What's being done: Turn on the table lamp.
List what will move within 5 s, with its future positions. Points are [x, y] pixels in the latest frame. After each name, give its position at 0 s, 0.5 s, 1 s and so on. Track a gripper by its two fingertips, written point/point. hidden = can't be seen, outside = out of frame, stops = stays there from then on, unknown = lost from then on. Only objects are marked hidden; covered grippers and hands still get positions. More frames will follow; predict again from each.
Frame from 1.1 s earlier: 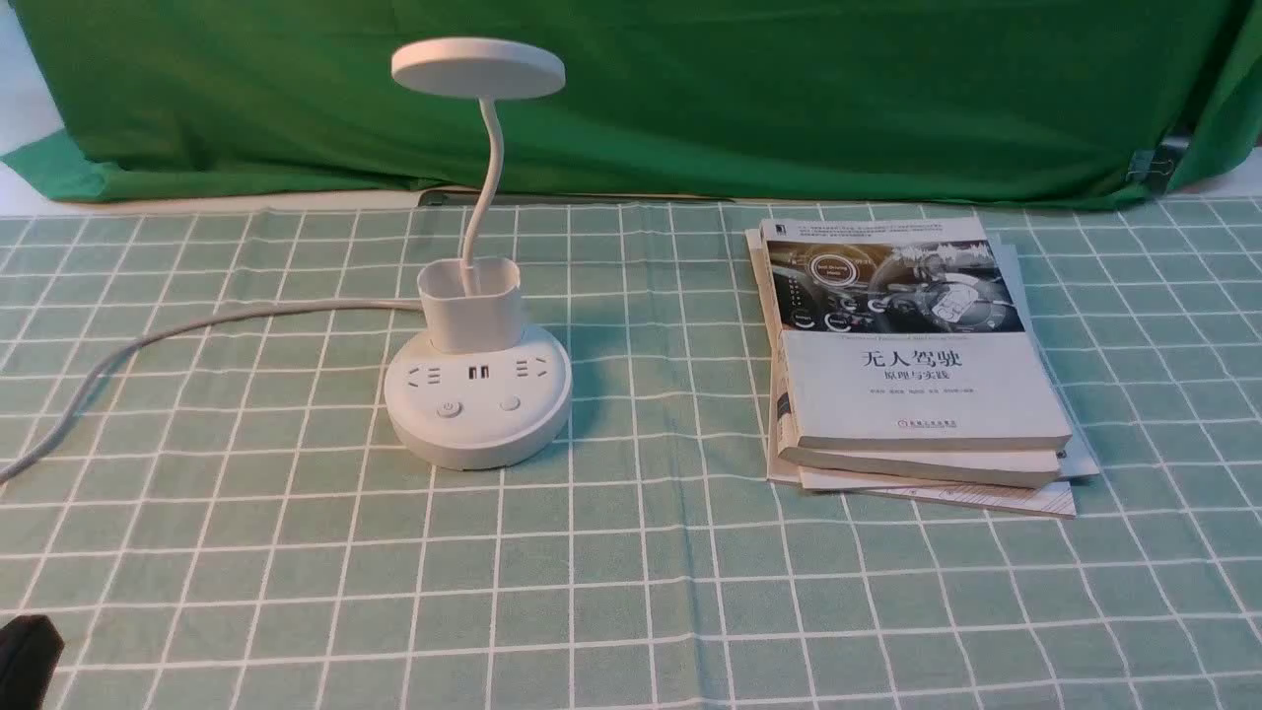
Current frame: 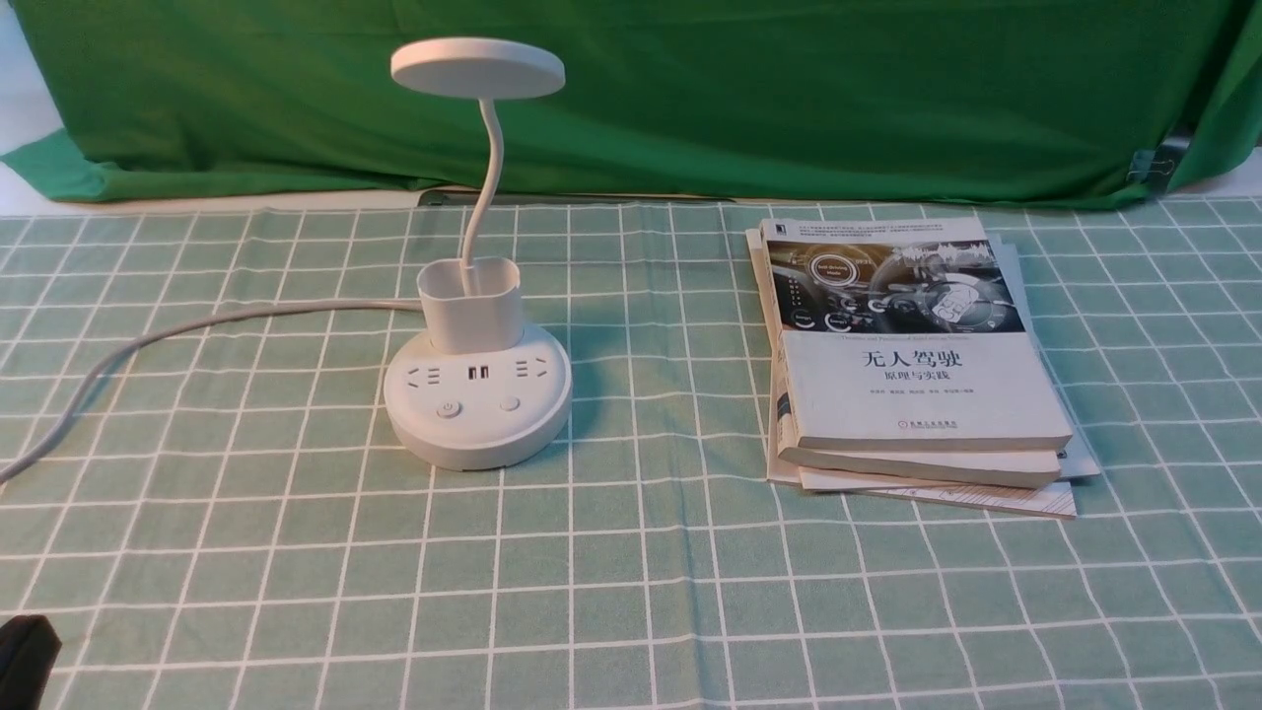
robot's left gripper: [17, 642]/[18, 642] outside outside [249, 485]/[249, 485] [482, 425]/[483, 425] [514, 396]/[514, 396] [519, 383]/[519, 383] [510, 393]/[511, 393] [516, 396]/[516, 396] [512, 394]/[513, 394] [516, 404]/[516, 404]

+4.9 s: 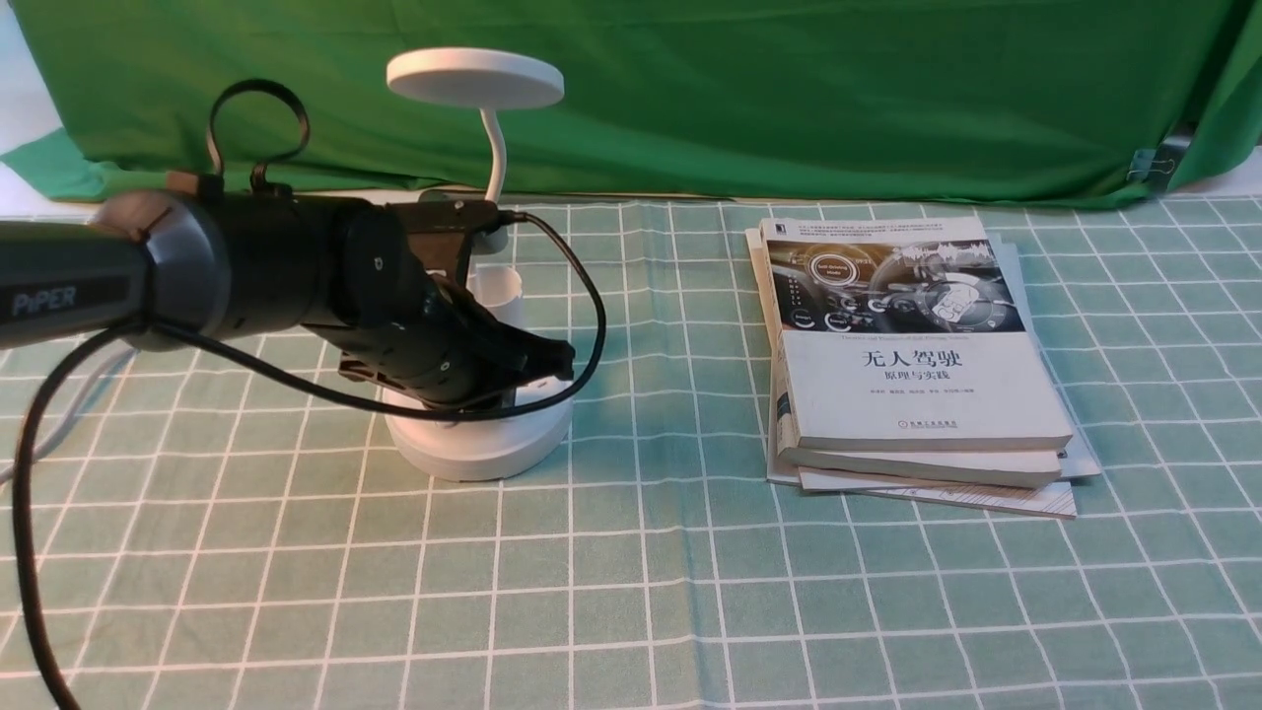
robot's left gripper: [510, 399]/[510, 399] [519, 407]/[519, 407] [516, 414]/[517, 414] [519, 407]/[520, 407] [423, 473]/[423, 473] [123, 301]/[123, 301] outside outside outside stops

